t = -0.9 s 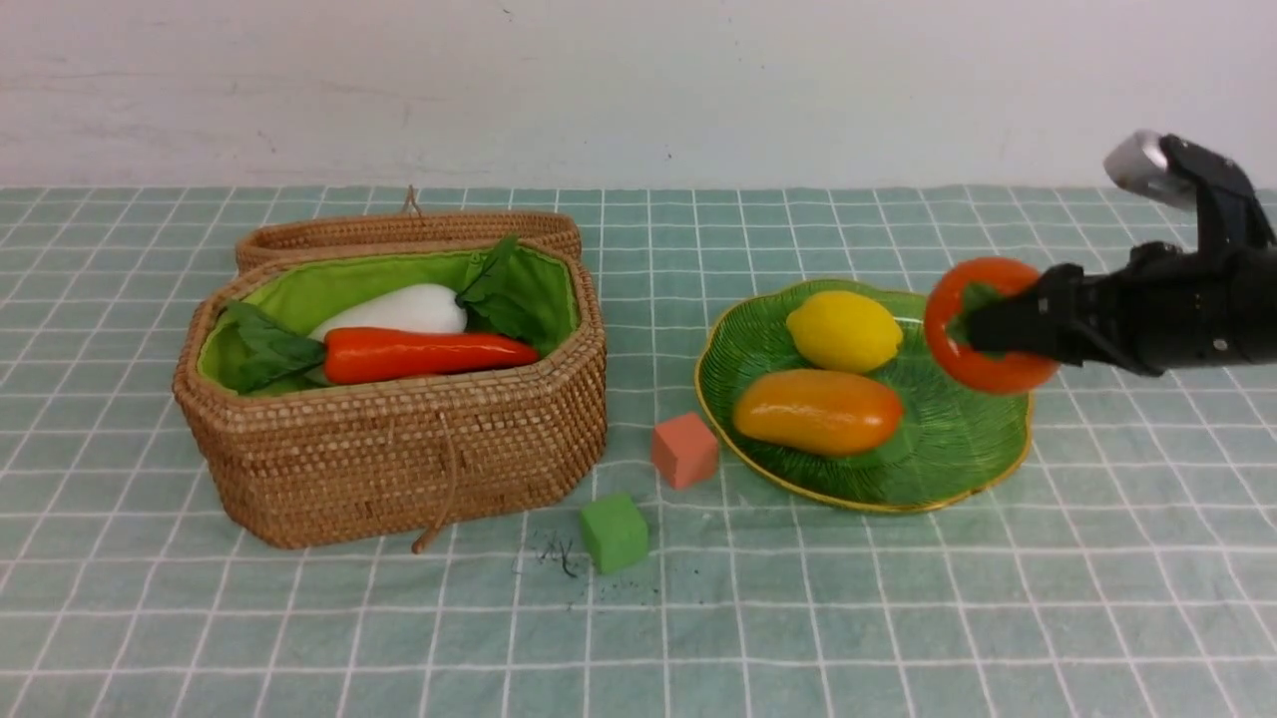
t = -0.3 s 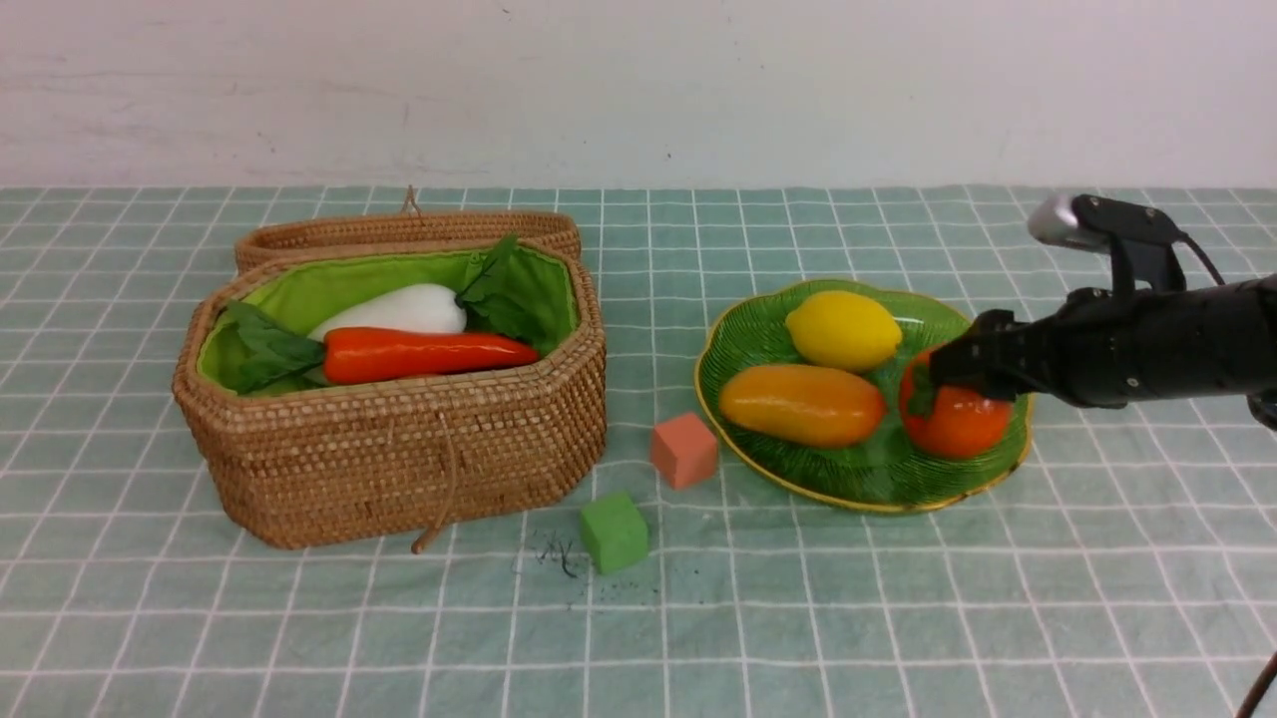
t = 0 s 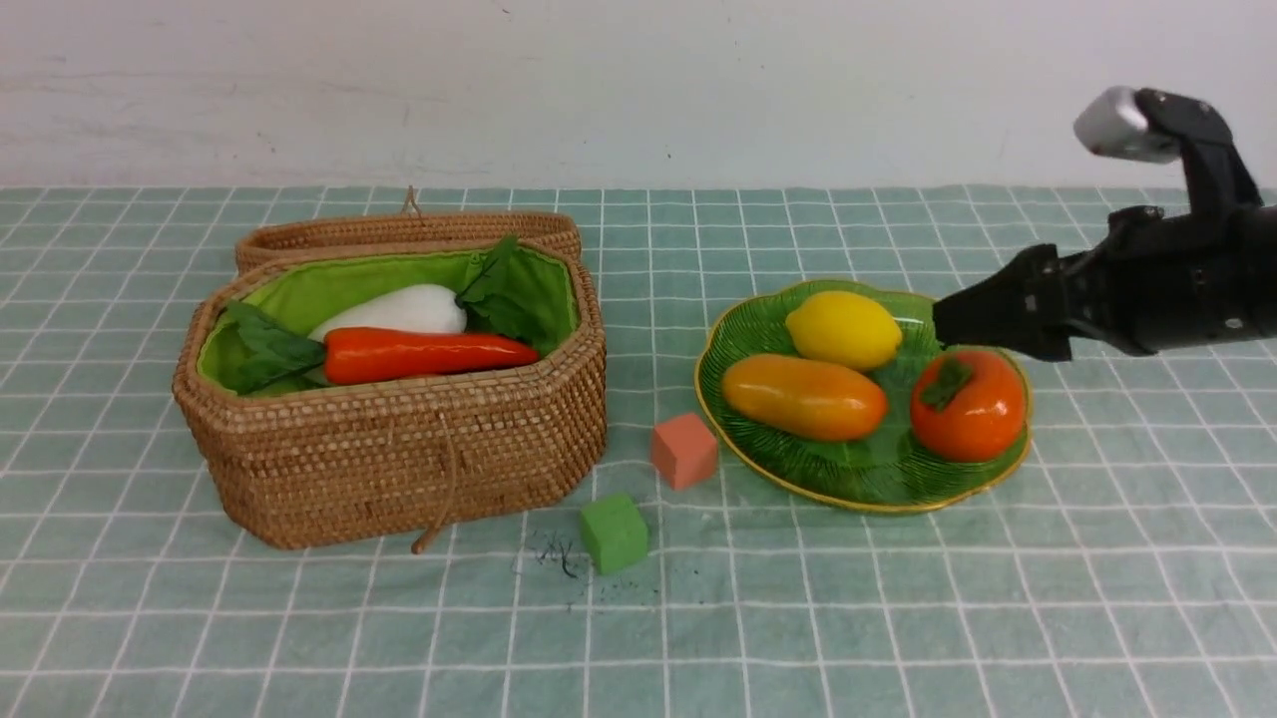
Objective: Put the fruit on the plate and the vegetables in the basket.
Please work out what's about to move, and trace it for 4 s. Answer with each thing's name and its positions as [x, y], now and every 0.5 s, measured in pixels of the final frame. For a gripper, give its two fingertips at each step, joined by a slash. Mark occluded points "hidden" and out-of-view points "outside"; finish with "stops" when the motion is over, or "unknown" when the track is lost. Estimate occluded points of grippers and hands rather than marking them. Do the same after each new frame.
robot's right gripper: [935, 325]/[996, 319] [1258, 503]/[1258, 503] outside outside outside outside stops

